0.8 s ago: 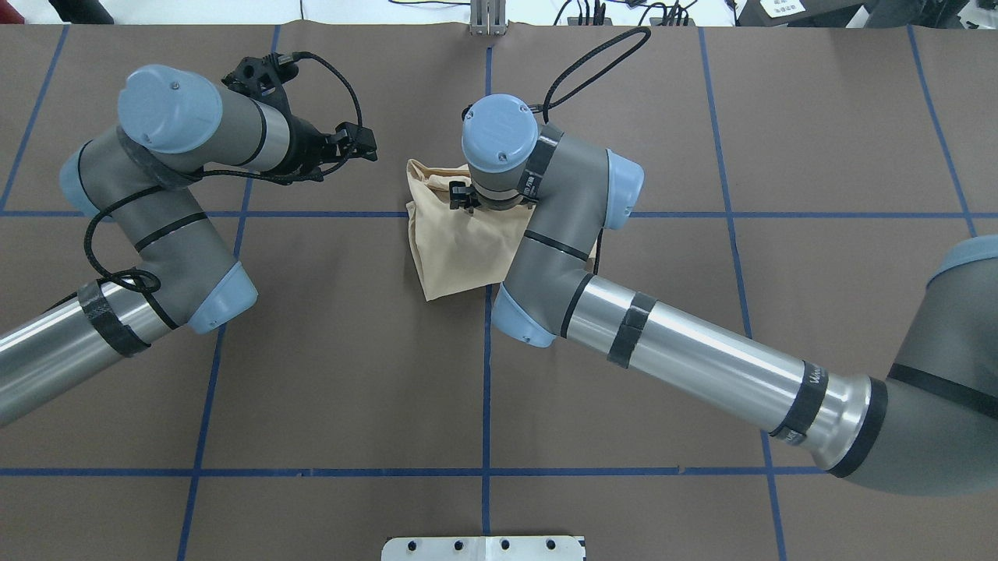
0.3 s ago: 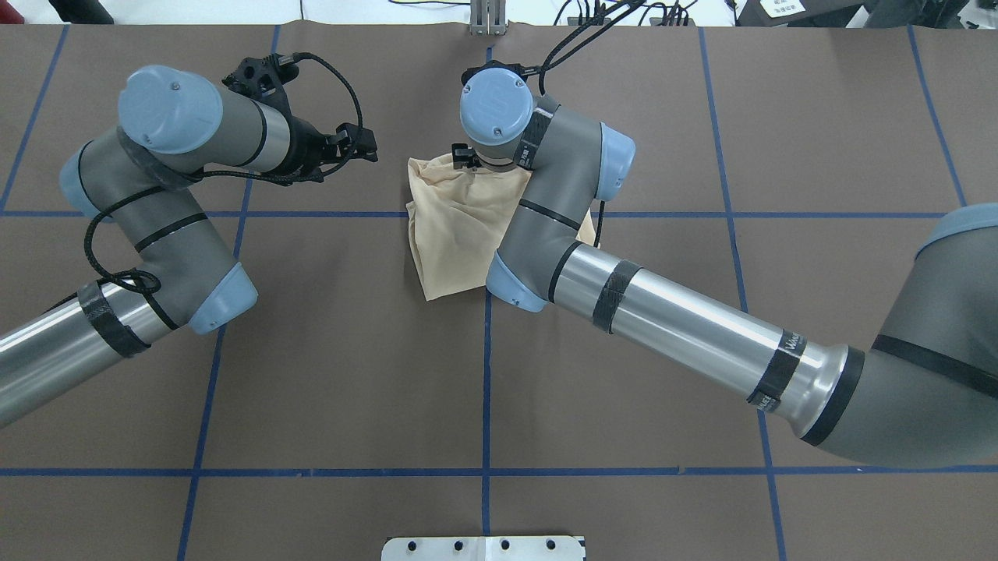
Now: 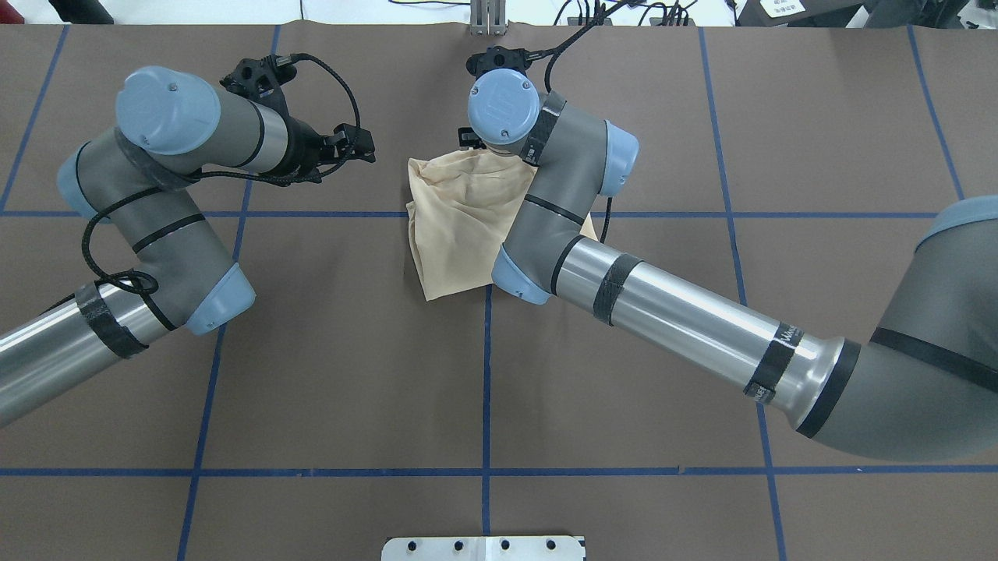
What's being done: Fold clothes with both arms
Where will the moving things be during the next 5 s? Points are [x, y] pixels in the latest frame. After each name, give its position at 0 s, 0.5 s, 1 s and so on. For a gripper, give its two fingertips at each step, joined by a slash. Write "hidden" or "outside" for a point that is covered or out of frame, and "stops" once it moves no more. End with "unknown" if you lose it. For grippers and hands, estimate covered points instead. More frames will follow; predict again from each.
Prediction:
robot's left gripper: [322, 176]/[371, 157] [311, 177]/[360, 158] [263, 162]/[313, 150] [130, 148]/[185, 149] outside/[46, 117] outside outside outside outside stops
robot's right gripper: [482, 144]/[534, 138] [483, 118]/[535, 111] [520, 97]/[574, 87] [638, 94]/[697, 81] [775, 114]/[837, 104] [844, 121]/[909, 116] [926, 133]/[992, 130] outside outside outside outside

